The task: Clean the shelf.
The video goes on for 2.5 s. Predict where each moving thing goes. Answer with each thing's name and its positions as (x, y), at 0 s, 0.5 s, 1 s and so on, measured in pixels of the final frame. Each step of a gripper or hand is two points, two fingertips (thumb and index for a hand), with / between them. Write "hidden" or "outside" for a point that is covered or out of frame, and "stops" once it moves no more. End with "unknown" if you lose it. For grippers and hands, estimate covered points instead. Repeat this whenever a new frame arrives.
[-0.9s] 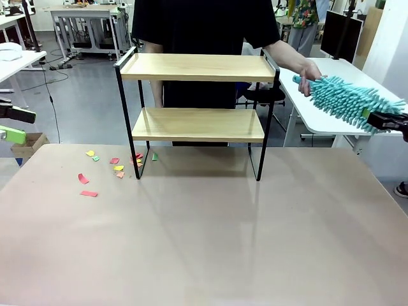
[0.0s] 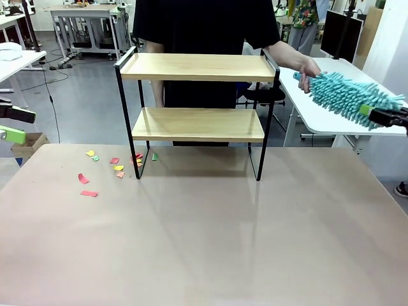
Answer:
teal microfiber duster: (350, 99) (349, 93) (353, 92) (354, 89) (353, 92) hidden
human hand on the right: (319, 75)/(307, 92) (319, 71)/(307, 89) (322, 70)/(311, 89) (324, 69)/(312, 88) (323, 73)/(313, 90) (281, 93)/(274, 102)
robot's right gripper: (376, 106)/(362, 106) outside outside outside stops

